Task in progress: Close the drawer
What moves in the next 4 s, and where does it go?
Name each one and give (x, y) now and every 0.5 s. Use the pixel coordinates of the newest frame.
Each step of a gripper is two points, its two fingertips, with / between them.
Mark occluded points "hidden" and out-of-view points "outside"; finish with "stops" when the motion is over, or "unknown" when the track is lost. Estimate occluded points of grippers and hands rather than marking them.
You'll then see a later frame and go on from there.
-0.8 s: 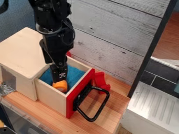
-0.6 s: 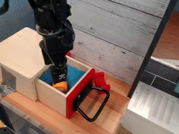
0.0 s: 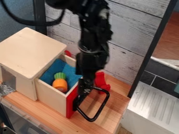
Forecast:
wooden drawer with red front: (68, 85) (68, 85) (68, 85) (68, 85) (68, 85) (66, 84) (58, 79) (47, 74) (40, 70)
orange and green toy: (60, 83) (60, 83) (60, 83) (60, 83) (59, 82) (58, 81) (50, 77) hidden hidden
black robot gripper: (84, 97)/(81, 94) (100, 108)/(96, 106) (110, 117)/(106, 115) (119, 124)/(114, 121) (101, 119)/(97, 116) (80, 116)/(77, 112) (68, 111)/(65, 107) (58, 102)/(55, 98) (49, 97)/(46, 93)

